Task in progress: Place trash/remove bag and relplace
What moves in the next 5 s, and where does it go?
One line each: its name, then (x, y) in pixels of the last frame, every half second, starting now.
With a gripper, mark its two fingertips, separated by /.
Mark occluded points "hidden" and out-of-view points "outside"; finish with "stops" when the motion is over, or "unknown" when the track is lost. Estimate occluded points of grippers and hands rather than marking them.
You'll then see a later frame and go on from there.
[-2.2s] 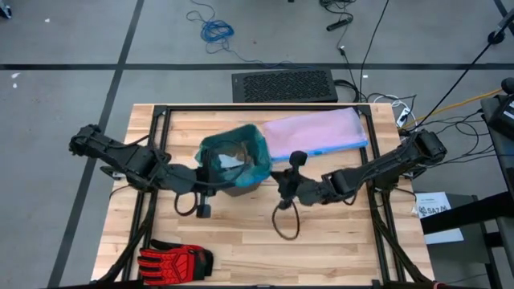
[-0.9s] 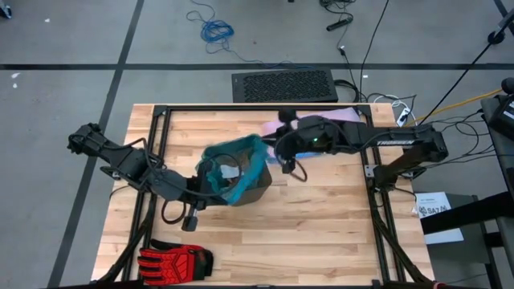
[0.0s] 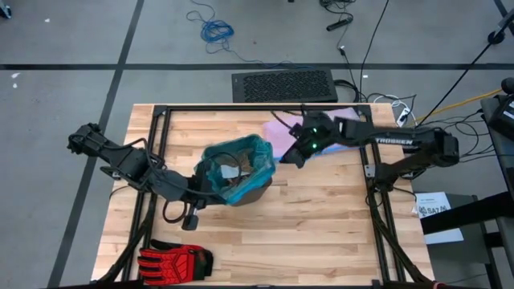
robot's left gripper: (225, 202)/(225, 202) (224, 201)/(224, 201) (226, 198)/(226, 198) (226, 199)/(226, 199) (224, 199)/(224, 199) (224, 199)/(224, 199) (222, 199)/(222, 199) (221, 193)/(221, 193) (216, 183)/(216, 183) stops
robot's right gripper: (279, 162)/(281, 160) (278, 153)/(277, 154) (271, 161)/(269, 164) (268, 173)/(267, 176) (269, 153)/(268, 153) (268, 150)/(268, 150) (250, 156)/(250, 156) (260, 151)/(260, 151) (274, 167)/(274, 167) (274, 158)/(274, 149) (261, 136)/(263, 126)

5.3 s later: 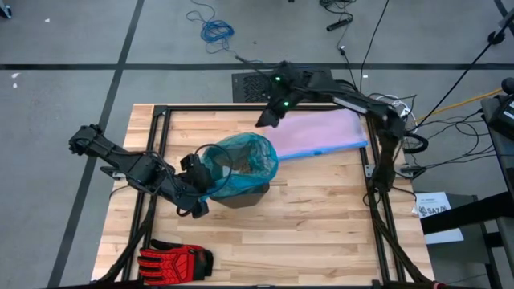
teal trash bag: (239, 165) (239, 168) (238, 170) (238, 171) (238, 172) (237, 173) (236, 173) (236, 173) (235, 174) stops
robot's left gripper: (215, 184)/(215, 184) (214, 184)/(214, 184) (213, 184)/(213, 184) (213, 184)/(213, 184) (214, 183)/(214, 183) (214, 183)/(214, 183) (214, 181)/(214, 181) (215, 181)/(215, 181) (216, 169)/(218, 174) (193, 158)/(196, 161) (181, 156)/(181, 156)
robot's right gripper: (255, 128)/(257, 124) (243, 148)/(242, 147) (245, 155)/(244, 154) (253, 122)/(255, 116) (246, 139)/(246, 138) (239, 170)/(239, 170) (244, 178)/(244, 178) (244, 176)/(244, 176) (244, 176)/(244, 176) (246, 177)/(246, 177) (249, 177)/(249, 177)

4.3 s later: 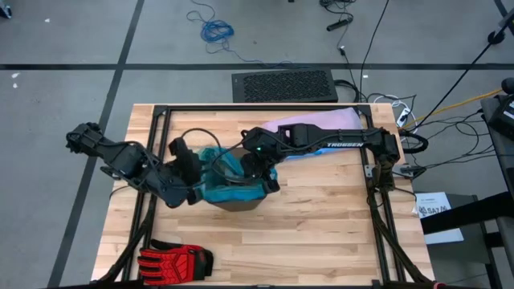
teal trash bag: (234, 174) (232, 175) (236, 177) (241, 180) (242, 181) (243, 180) (242, 181) (241, 181) (241, 182) (240, 184) (239, 188)
robot's left gripper: (208, 162)/(210, 167) (187, 150)/(187, 150) (193, 173)/(193, 173) (212, 183)/(212, 183) (203, 171)/(203, 171) (206, 175)/(206, 176) (207, 171)/(207, 171) (201, 167)/(201, 167) (203, 172)/(203, 172) stops
robot's right gripper: (245, 176)/(245, 176) (248, 177)/(248, 177) (249, 177)/(249, 177) (249, 178)/(249, 178) (250, 178)/(250, 178) (250, 178)/(250, 178) (249, 178)/(249, 178) (246, 175)/(246, 174) (240, 169)/(241, 158) (231, 169)/(232, 161) (226, 161)/(226, 161)

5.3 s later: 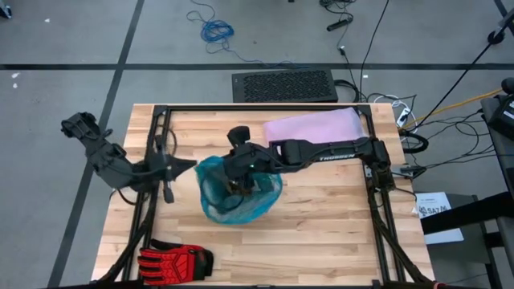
teal trash bag: (239, 189) (239, 191) (239, 192) (239, 192) (239, 183) stops
robot's left gripper: (197, 162)/(197, 162) (196, 158)/(197, 166) (202, 155)/(203, 167) (214, 165)/(214, 175) (209, 149)/(209, 149) (209, 145)/(209, 145) (210, 144)/(210, 144) (211, 146)/(211, 146) (215, 150)/(216, 154) (211, 144)/(214, 158) (194, 130)/(199, 145)
robot's right gripper: (223, 155)/(223, 155) (221, 145)/(221, 145) (219, 158)/(219, 158) (221, 160)/(221, 160) (231, 136)/(231, 136) (235, 129)/(236, 125) (228, 146)/(227, 135) (225, 132)/(225, 131) (219, 138)/(219, 138) (222, 131)/(222, 131) (226, 132)/(226, 132)

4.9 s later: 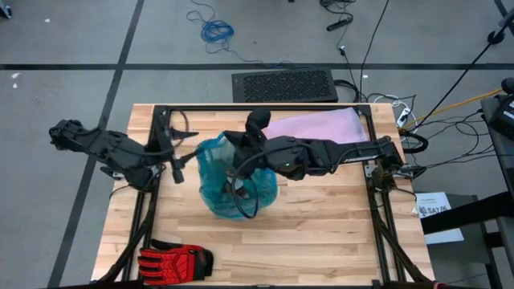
teal trash bag: (237, 178) (237, 184) (237, 189) (235, 192) (234, 194) (232, 195) (236, 191) (239, 187) (240, 185) stops
robot's left gripper: (199, 133)/(203, 148) (188, 134)/(190, 149) (207, 152)/(207, 153) (230, 167)/(229, 168) (234, 167)/(229, 177) (247, 174)/(240, 185) (239, 158)/(239, 158) (237, 154)/(237, 155) (237, 152)/(237, 152) stops
robot's right gripper: (226, 131)/(226, 131) (222, 142)/(222, 142) (219, 158)/(219, 158) (226, 174)/(226, 174) (229, 176)/(229, 176) (228, 176)/(228, 176) (229, 171)/(229, 171) (238, 155)/(238, 155) (251, 159)/(252, 152) (273, 212)/(270, 201) (258, 217)/(258, 211)

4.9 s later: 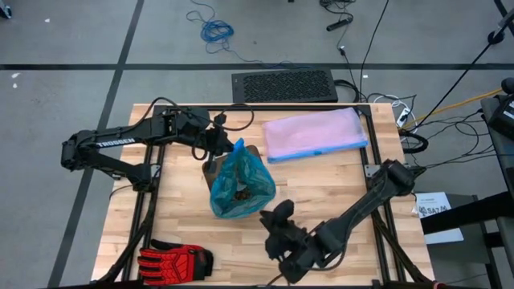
teal trash bag: (241, 183) (241, 181) (240, 180) (237, 181) (234, 175) (234, 172) (237, 174) (238, 177) (237, 174) (236, 172) (234, 169)
robot's left gripper: (238, 149)/(238, 149) (238, 149)/(238, 149) (238, 149)/(238, 149) (238, 152)/(238, 152) (235, 150)/(235, 150) (231, 146)/(231, 146) (242, 155)/(242, 155) (243, 162)/(243, 163) (239, 147)/(239, 158) (218, 124)/(221, 137) (202, 115)/(206, 127)
robot's right gripper: (261, 217)/(261, 211) (252, 210)/(253, 207) (252, 203)/(252, 203) (240, 208)/(240, 208) (251, 173)/(251, 173) (243, 160)/(243, 160) (241, 160)/(241, 160) (243, 153)/(243, 153) stops

